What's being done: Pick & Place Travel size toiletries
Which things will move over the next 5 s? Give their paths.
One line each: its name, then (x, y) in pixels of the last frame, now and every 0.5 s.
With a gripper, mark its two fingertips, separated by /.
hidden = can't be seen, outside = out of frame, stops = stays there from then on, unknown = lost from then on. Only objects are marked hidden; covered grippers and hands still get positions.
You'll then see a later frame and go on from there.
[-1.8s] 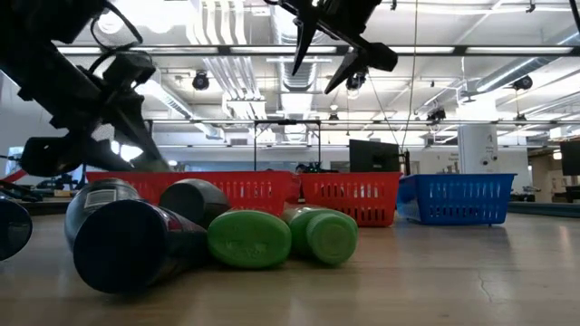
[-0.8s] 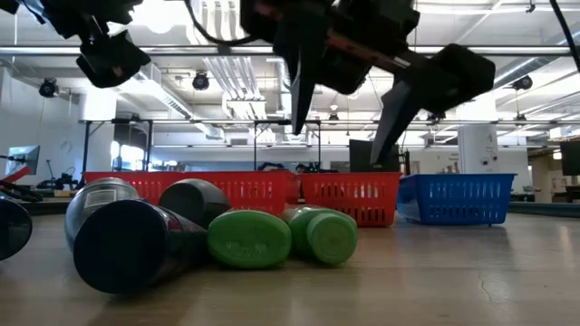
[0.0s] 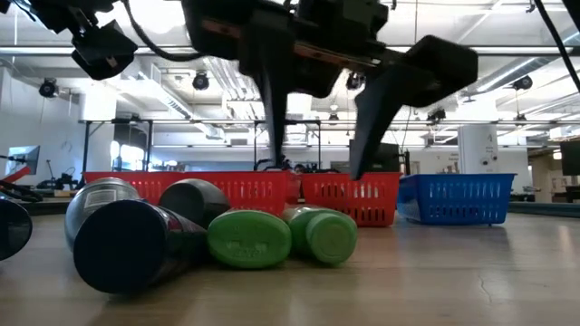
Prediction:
green bottle with round cap: (317, 235) (321, 231) (324, 226) (253, 42) (240, 35) (237, 26) (232, 15) (231, 13) (207, 70) (178, 117) (141, 149)
green oval bottle: (249, 238) (233, 242) (217, 246) (224, 246) stops
dark blue tube: (139, 245) (126, 246) (111, 247) stops
grey bottle with label: (103, 217) (94, 219) (84, 221) stops
robot's left gripper: (134, 42)/(111, 4) (136, 43)/(114, 6) (135, 45)/(105, 14) (153, 21)/(112, 10) (197, 2)/(164, 6) (222, 11)/(190, 27) (229, 16)/(201, 33) (223, 17)/(208, 26) (219, 56)/(209, 62) (140, 126)/(140, 130) (129, 140)/(128, 144)
robot's right gripper: (282, 170)/(356, 183) (306, 245)/(382, 246) (339, 244)/(363, 242) (254, 41)/(279, 70) (242, 32)/(264, 63) (240, 16)/(261, 51) (235, 5)/(256, 43) (233, 4)/(255, 45) outside/(289, 41) (328, 25)/(366, 50) (328, 44)/(363, 64)

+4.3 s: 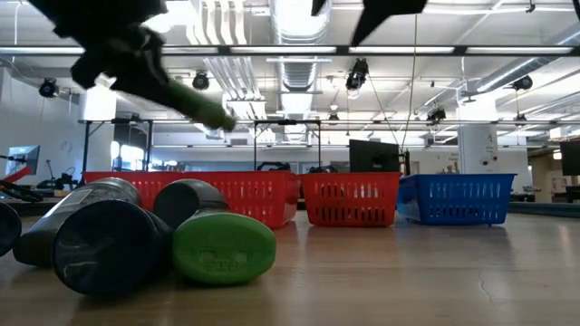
green bottle with round cap: (192, 104) (156, 136) (133, 158) (132, 167) hidden hidden hidden hidden hidden hidden hidden
green oval bottle: (224, 246) (224, 246) (224, 246) (224, 246) (224, 246) (224, 246) (224, 246) (224, 246) (224, 246) (224, 246) (236, 246)
robot's left gripper: (181, 98)/(178, 102) (130, 136)/(129, 139) (129, 156)/(129, 161) (130, 165)/(129, 174) (126, 148)/(123, 152) (131, 104)/(103, 99) (100, 116)/(61, 109) (120, 86)/(64, 79) (211, 104)/(157, 103) (266, 187)/(203, 194) (264, 243)/(187, 257)
robot's right gripper: (315, 16)/(352, 46) (325, 39)/(362, 61) (334, 51)/(368, 70) (334, 54)/(372, 74) (329, 51)/(366, 73) (305, 46)/(355, 88) (277, 60)/(371, 126) (322, 22)/(384, 65) (393, 56)/(434, 87) (411, 52)/(448, 91) (413, 49)/(448, 90)

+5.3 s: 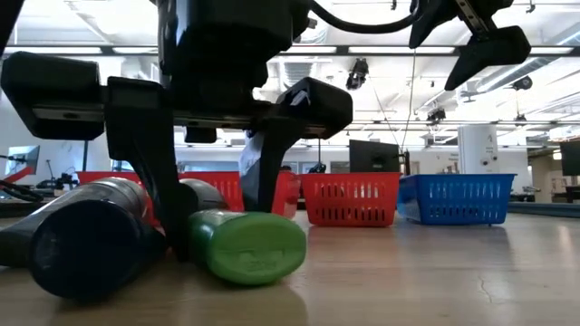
green oval bottle: (246, 246) (285, 112) (225, 72) (192, 96) (162, 155) hidden hidden hidden hidden hidden hidden
dark blue tube: (95, 249) (93, 249) (93, 249) (93, 249) (93, 249) (93, 249) (93, 249) (95, 249) (97, 249) (99, 249) (152, 213)
robot's left gripper: (258, 251)/(192, 264) (277, 131)/(250, 134) (218, 84)/(216, 82) (184, 111)/(191, 107) (144, 166)/(162, 160) (149, 175)/(177, 163) (195, 82)/(178, 52) (193, 133)/(97, 137) (178, 187)/(9, 220) (168, 258)/(55, 291) (285, 73)/(262, 69)
robot's right gripper: (413, 49)/(447, 90) (413, 49)/(447, 90) (374, 15)/(405, 72) (326, 39)/(360, 95) (319, 53)/(353, 105) (319, 53)/(353, 105) (329, 56)/(361, 109) (355, 78)/(391, 126) (360, 69)/(397, 122) (364, 65)/(401, 119) (368, 36)/(400, 92)

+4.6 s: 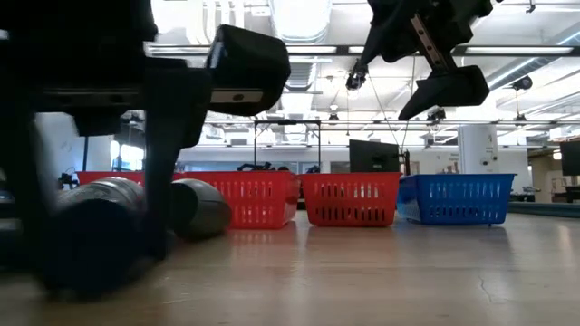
dark blue tube: (100, 249) (165, 205) (231, 160) (261, 162) hidden hidden hidden hidden hidden hidden hidden
grey bottle with label: (72, 222) (68, 222) (64, 222) (63, 222) (63, 222) (63, 222) (83, 220) (86, 220) (83, 220) (86, 220) (88, 219)
robot's left gripper: (167, 251)/(91, 273) (292, 24)/(274, 15) (275, 112)/(287, 103) (263, 164)/(277, 155) (265, 149)/(285, 132) (69, 79)/outside (9, 230)/outside outside (240, 113)/(253, 100) (255, 169)/(272, 158) (222, 116)/(206, 86)
robot's right gripper: (364, 65)/(401, 119) (375, 29)/(406, 84) (384, 23)/(412, 68) (388, 41)/(419, 82) (388, 41)/(419, 82) (388, 43)/(419, 83) (389, 44)/(420, 85) stops

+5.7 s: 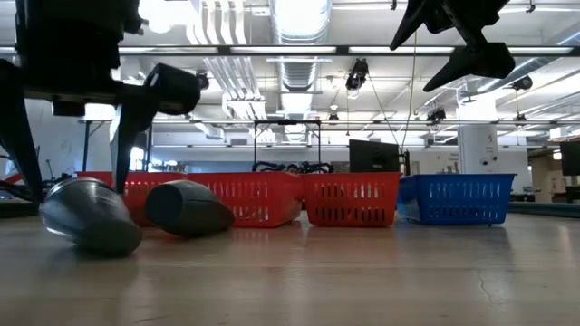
grey bottle with label: (90, 216) (92, 212) (82, 220) (89, 221) (96, 218) (191, 129) (289, 52) (319, 41) (328, 43) (330, 61) (354, 100)
robot's left gripper: (123, 187)/(47, 195) (117, 218)/(37, 227) (117, 232)/(28, 243) (125, 225)/(33, 235) (127, 228)/(31, 238) (179, 157)/(131, 160) (276, 62)/(276, 56) (312, 57)/(316, 53) (311, 59)/(316, 55) (311, 60)/(316, 56) (286, 90)/(291, 86)
robot's right gripper: (392, 51)/(424, 91) (389, 53)/(422, 92) (386, 73)/(422, 110) (386, 72)/(421, 109) (387, 72)/(421, 110) (389, 51)/(421, 99) outside/(356, 58) (323, 5)/(345, 69) (328, 13)/(344, 61) (333, 32)/(342, 58) (358, 96)/(367, 110)

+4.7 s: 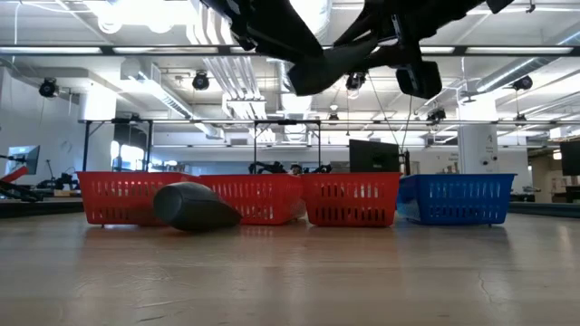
grey bottle with label: (331, 68) (369, 121) (371, 146) (360, 165) (353, 185) stops
red plastic basket: (136, 198) (136, 198) (136, 198) (136, 198) (136, 198) (136, 198) (136, 198) (136, 198) (147, 198) (150, 198) (153, 198)
red plastic basket: (350, 199) (350, 199) (345, 199) (338, 199) stops
robot's left gripper: (309, 63)/(316, 55) (276, 99)/(282, 94) (276, 99)/(283, 94) (277, 99)/(284, 95) (276, 100)/(283, 96) (225, 134)/(238, 119) (184, 155)/(212, 138) (102, 166)/(120, 168) (115, 192)/(124, 197) (153, 172)/(167, 168) (175, 174)/(203, 160)
robot's right gripper: (336, 48)/(344, 67) (371, 109)/(380, 122) (375, 134)/(384, 148) (356, 143)/(368, 161) (334, 130)/(353, 151) (359, 133)/(383, 155) (365, 135)/(396, 158) stops

